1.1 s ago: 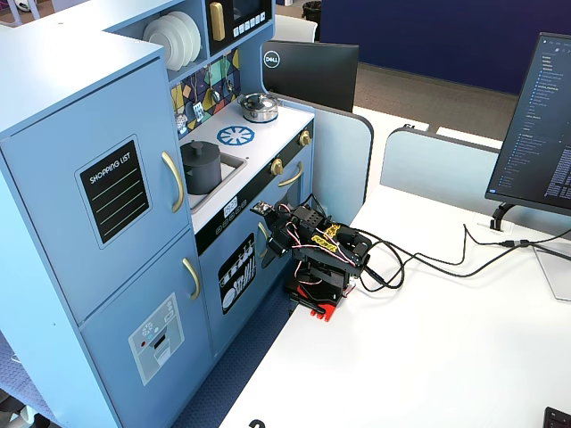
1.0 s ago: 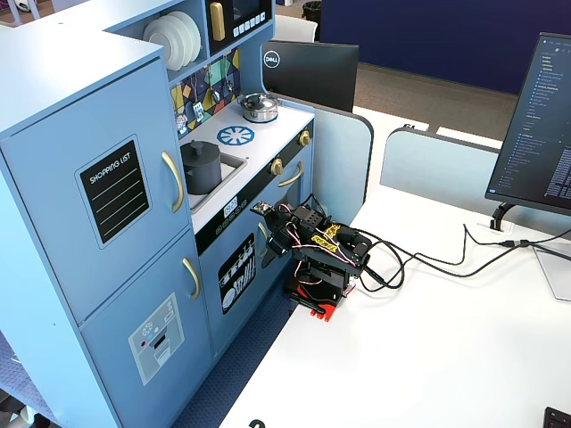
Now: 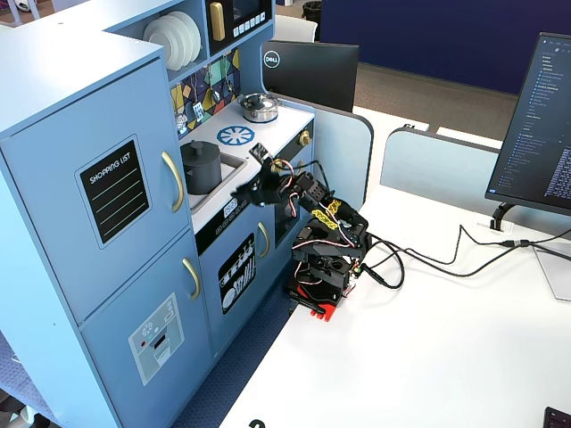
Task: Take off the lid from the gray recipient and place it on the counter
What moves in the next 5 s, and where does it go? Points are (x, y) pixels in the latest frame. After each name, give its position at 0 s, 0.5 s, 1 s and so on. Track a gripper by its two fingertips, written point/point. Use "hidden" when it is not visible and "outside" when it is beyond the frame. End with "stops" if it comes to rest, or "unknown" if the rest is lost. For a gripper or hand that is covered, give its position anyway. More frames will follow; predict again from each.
gray pot lid: (199, 152) (199, 152) (199, 152) (199, 152) (204, 144) (221, 128) (245, 130) (246, 142) stops
black robot gripper: (230, 195)/(234, 192) (203, 162)/(216, 152) (198, 158)/(211, 148) (191, 155)/(200, 147) (196, 144)/(200, 139) (215, 125)/(219, 121) (238, 125)/(245, 122) (239, 137)/(247, 135) (239, 140)/(248, 136) (231, 134)/(253, 127) (240, 158)/(246, 151)

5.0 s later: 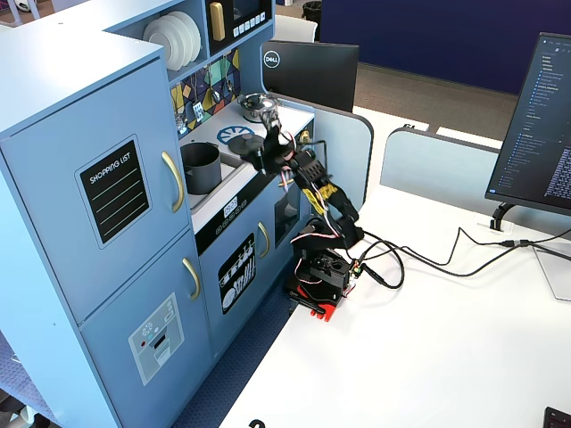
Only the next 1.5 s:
black robot gripper: (240, 158)/(246, 151) (249, 235)/(252, 231) (253, 253)/(255, 251) (264, 265)/(266, 263)

